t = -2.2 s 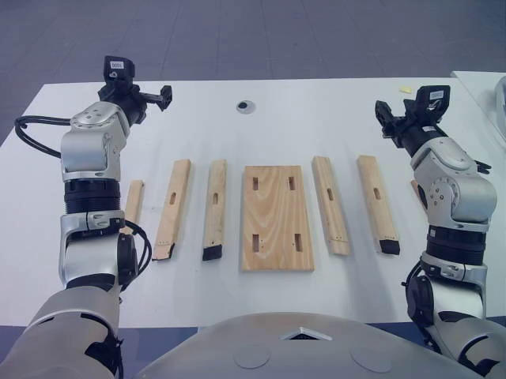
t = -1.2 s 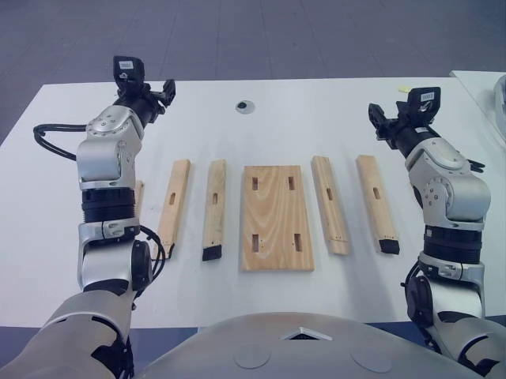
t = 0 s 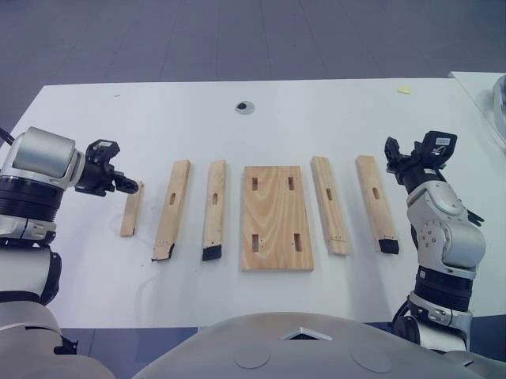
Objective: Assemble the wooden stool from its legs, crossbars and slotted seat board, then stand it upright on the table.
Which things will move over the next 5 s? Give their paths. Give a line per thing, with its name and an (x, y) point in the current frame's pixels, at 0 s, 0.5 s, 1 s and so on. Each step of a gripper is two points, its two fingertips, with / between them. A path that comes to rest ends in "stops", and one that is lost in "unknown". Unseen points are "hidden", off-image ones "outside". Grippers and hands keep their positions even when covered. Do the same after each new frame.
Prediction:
short wooden crossbar: (131, 208) (137, 203) (172, 170) (286, 60) (305, 87) (307, 90) (327, 87) (343, 121) (345, 160) (342, 166) (340, 167)
left gripper: (124, 177)/(138, 189) (133, 188)/(144, 195) (168, 168)/(178, 173) (276, 62)/(290, 71) (299, 86)/(311, 96) (298, 91)/(311, 99) (290, 97)/(306, 107) (256, 106)/(274, 114) (227, 115)/(246, 120) (228, 120)/(247, 125) (230, 122)/(248, 128)
right gripper: (389, 137)/(417, 141) (393, 129)/(421, 133) (381, 104)/(408, 109) (329, 31)/(350, 39) (308, 31)/(328, 41) (309, 52)/(325, 56) (329, 55)/(346, 58) (345, 93)/(363, 96) (346, 136)/(363, 139) (342, 142)/(359, 145) (339, 144)/(357, 147)

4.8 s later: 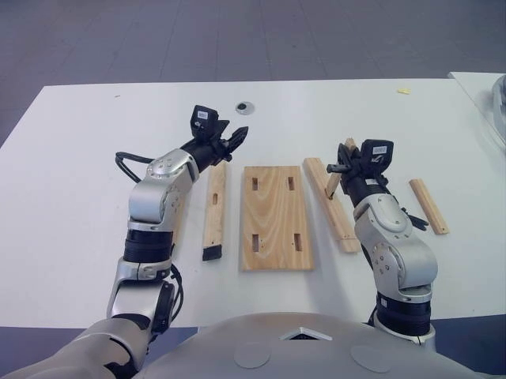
short wooden crossbar: (341, 167) (340, 168) (339, 169) (341, 171) (344, 173) (344, 174) (345, 173) (352, 151) (359, 123) (367, 96) (360, 56)
plain wooden leg: (332, 205) (333, 205) (332, 205) (333, 205) (336, 205) (335, 205) (335, 205) (332, 183) (329, 155) (326, 128) (296, 86)
left gripper: (229, 121)/(248, 126) (231, 125)/(249, 130) (234, 128)/(253, 134) (236, 131)/(255, 137) (236, 132)/(255, 138) (236, 133)/(255, 138) (237, 133)/(256, 138) (241, 125)/(257, 129) (245, 115)/(258, 117) (250, 105)/(258, 105) (271, 69)/(272, 52)
right gripper: (340, 144)/(357, 147) (338, 144)/(356, 147) (338, 146)/(355, 149) (340, 150)/(357, 153) (344, 153)/(361, 158) (343, 153)/(359, 159) (331, 177)/(350, 178) (324, 164)/(343, 164) (319, 141)/(336, 142) (314, 118)/(329, 119) (287, 74)/(302, 82)

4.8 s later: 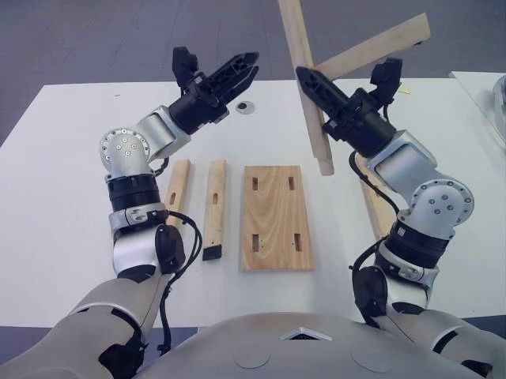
short wooden crossbar: (372, 49) (342, 66) (337, 81) (312, 73) (285, 74) (257, 107) (265, 128) (290, 139) (306, 184) (307, 204) (308, 214)
plain wooden leg: (305, 80) (282, 96) (280, 108) (258, 93) (236, 84) (215, 101) (226, 120) (241, 126) (256, 167) (261, 188) (264, 201)
left gripper: (259, 67)/(259, 54) (291, 72)/(293, 51) (289, 77)/(289, 64) (267, 62)/(268, 49) (245, 55)/(247, 45) (225, 79)/(232, 79) (236, 97)/(245, 106) (256, 103)/(262, 121) (274, 148)/(279, 172) (278, 170)/(283, 198) (279, 182)/(286, 211)
right gripper: (296, 68)/(311, 77) (273, 83)/(289, 90) (271, 96)/(286, 101) (260, 112)/(274, 119) (252, 128)/(264, 135) (255, 141)/(265, 148) (281, 116)/(291, 121) (363, 0)/(373, 1) (365, 0)/(368, 6) (360, 2)/(365, 12) (355, 9)/(361, 20)

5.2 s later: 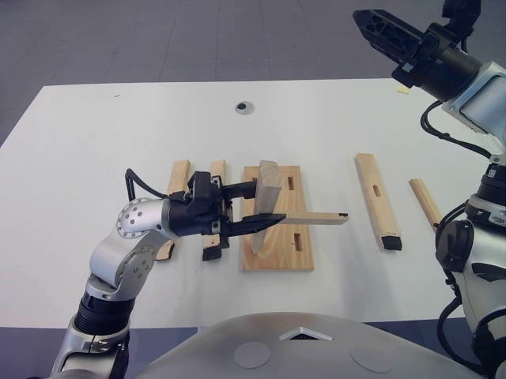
short wooden crossbar: (308, 218) (301, 216) (295, 214) (293, 214) (297, 214) (304, 213) (311, 226) stops
plain wooden leg: (265, 205) (255, 207) (245, 210) (242, 214) (248, 216) (257, 216) (265, 237) stops
wooden leg with black-taped tenon: (214, 210) (214, 210) (214, 210) (214, 210) (214, 210) (214, 211) (211, 210) (210, 207) (210, 207) (228, 180) (259, 136)
slotted wooden seat board: (276, 218) (276, 216) (277, 214) (277, 212) (278, 210) (282, 208) (283, 217) stops
left gripper: (279, 186)/(286, 216) (270, 190)/(276, 218) (261, 193)/(267, 220) (257, 198)/(263, 224) (262, 200)/(269, 226) (261, 204)/(267, 229) (241, 194)/(251, 219) (222, 156)/(240, 175) (211, 184)/(233, 196) (226, 170)/(247, 177) (260, 128)/(276, 132)
right gripper: (353, 13)/(359, 22) (350, 15)/(357, 25) (347, 17)/(354, 27) (347, 18)/(353, 27) (348, 15)/(354, 26) (348, 15)/(354, 26) (350, 21)/(356, 31) (352, 30)/(358, 40) (359, 31)/(365, 41) (354, 24)/(356, 37) (340, 12)/(337, 30)

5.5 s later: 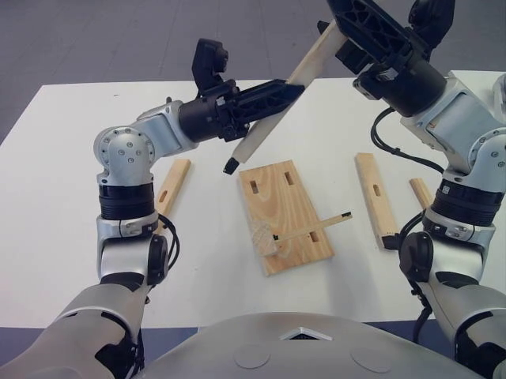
short wooden crossbar: (312, 227) (312, 227) (312, 227) (311, 227) (307, 229) (296, 234) stops
plain wooden leg: (265, 237) (265, 237) (265, 237) (264, 237) (257, 238) (242, 238) stops
wooden leg with black-taped tenon: (289, 92) (311, 88) (332, 85) (349, 97) (349, 174) (349, 183) (349, 150) (321, 76) (293, 88) (316, 82) (349, 168)
left gripper: (293, 86)/(304, 88) (283, 107)/(294, 111) (274, 127)/(284, 134) (262, 147)/(273, 157) (243, 165)/(258, 178) (238, 172)/(254, 185) (234, 161)/(255, 178) (234, 116)/(266, 144) (240, 111)/(273, 141) (221, 119)/(254, 144) (210, 129)/(241, 152)
right gripper: (326, 0)/(319, 23) (332, 13)/(331, 25) (339, 25)/(343, 28) (342, 53)/(350, 47) (335, 141)/(339, 130) (332, 152)/(338, 140) (334, 119)/(343, 105) (316, 29)/(331, 17) (285, 46)/(300, 36) (314, 51)/(329, 35) (341, 153)/(341, 131)

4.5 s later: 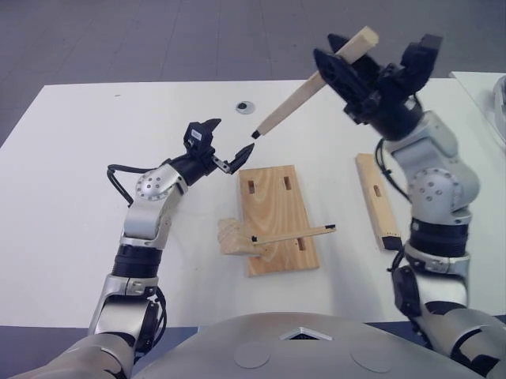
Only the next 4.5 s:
short wooden crossbar: (293, 235) (293, 235) (292, 240) (291, 242) (289, 242) (289, 242) (283, 250) (279, 247) (277, 234) (274, 221)
plain wooden leg: (239, 238) (239, 238) (236, 241) (234, 241) (232, 241) (231, 240) (223, 246) (219, 242) (219, 229) (219, 216)
wooden leg with black-taped tenon: (316, 82) (349, 168) (349, 199) (349, 205) (355, 217) (366, 225) (366, 246) (361, 246) (355, 231) (348, 215)
slotted wooden seat board: (276, 220) (276, 220) (277, 223) (277, 225) (276, 225) (275, 225) (274, 231) (272, 229) (270, 220) (268, 211)
left gripper: (221, 119)/(254, 144) (210, 129)/(241, 152) (208, 135)/(239, 158) (207, 140)/(237, 162) (203, 146)/(233, 168) (199, 155)/(230, 175) (195, 163)/(226, 182) (194, 169)/(225, 187) (195, 173)/(226, 191) (196, 178)/(228, 195)
right gripper: (314, 51)/(329, 35) (341, 153)/(341, 131) (339, 192)/(336, 166) (339, 208)/(337, 179) (345, 228)/(343, 195) (359, 237)/(358, 204) (361, 260)/(357, 224) (355, 259)/(352, 223) (347, 240)/(346, 207) (340, 221)/(341, 191)

